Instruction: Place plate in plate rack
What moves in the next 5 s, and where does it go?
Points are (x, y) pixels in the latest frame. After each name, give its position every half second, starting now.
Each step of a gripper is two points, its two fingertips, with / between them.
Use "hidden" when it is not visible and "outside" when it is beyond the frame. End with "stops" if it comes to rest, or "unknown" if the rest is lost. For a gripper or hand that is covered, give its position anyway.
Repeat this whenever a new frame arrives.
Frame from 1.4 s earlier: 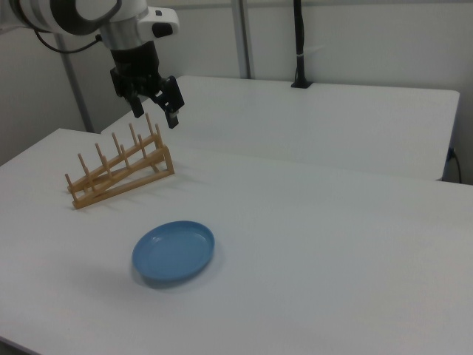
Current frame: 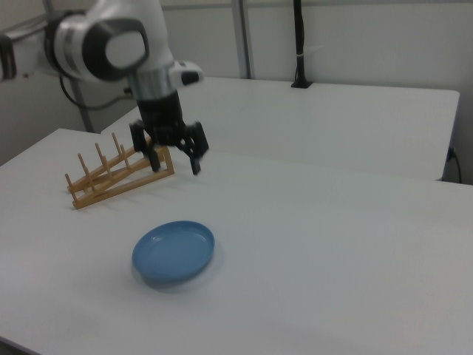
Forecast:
blue plate: (174, 251) (174, 251) (174, 251) (172, 251) (170, 248) (174, 222) (163, 180) (152, 138) (128, 110) (97, 98) (90, 118)
gripper: (195, 171)/(158, 169) (224, 226)/(189, 221) (234, 246)/(202, 238) (224, 259)/(198, 249) (210, 258)/(200, 254) (210, 238)/(207, 236) (210, 177)/(209, 177) (180, 114)/(178, 114) (147, 86)/(146, 86) (98, 76)/(98, 77) (86, 95)/(85, 96)

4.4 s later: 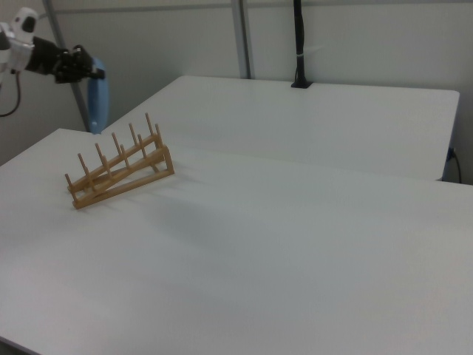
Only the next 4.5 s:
blue plate: (98, 95) (91, 115) (90, 132) (94, 149) (95, 154) stops
gripper: (104, 76)/(103, 77) (85, 91)/(84, 92) (89, 108)/(88, 109) (90, 119)/(90, 120) (91, 116)/(83, 129) (93, 106)/(82, 119) (97, 99)/(80, 101) (106, 111)/(92, 103) (151, 122)/(132, 109) (172, 127)/(144, 119)

